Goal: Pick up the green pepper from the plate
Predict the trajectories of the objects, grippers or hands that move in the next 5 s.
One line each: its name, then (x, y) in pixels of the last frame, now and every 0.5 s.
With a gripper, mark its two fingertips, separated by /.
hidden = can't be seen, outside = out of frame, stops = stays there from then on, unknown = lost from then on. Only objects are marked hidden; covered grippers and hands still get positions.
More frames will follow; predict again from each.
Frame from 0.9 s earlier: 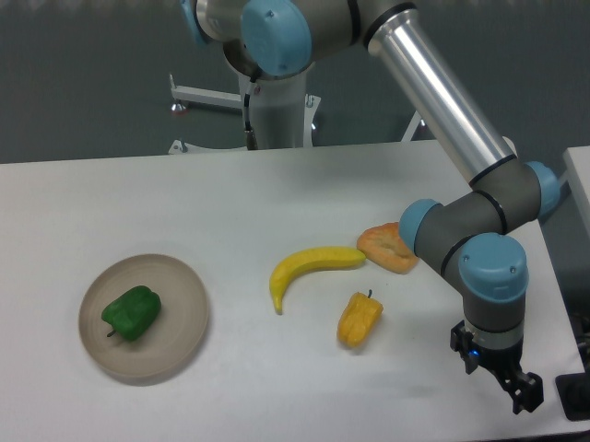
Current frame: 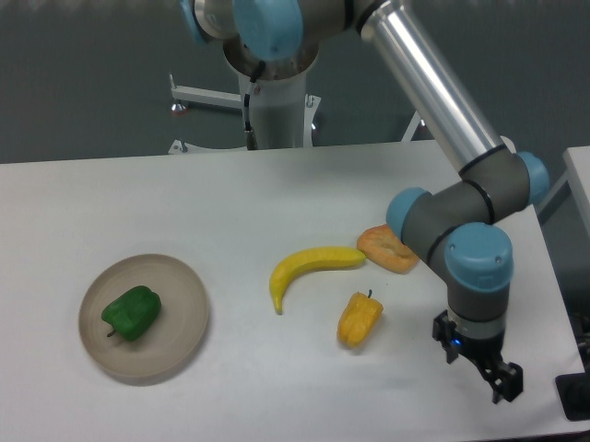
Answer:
green pepper: (132, 312) (132, 312) (132, 312) (132, 312) (132, 312) (132, 312) (132, 312) (130, 314) (131, 320) (184, 327) (299, 331)
gripper: (502, 403)/(457, 364) (439, 363)/(393, 330) (330, 335)/(282, 313) (243, 315)/(194, 297) (184, 301)/(140, 277) (166, 307)/(125, 282) (161, 312)/(121, 287) (152, 314)/(126, 297) (143, 313)/(129, 304) (188, 319)/(173, 310) (315, 327)/(299, 317)

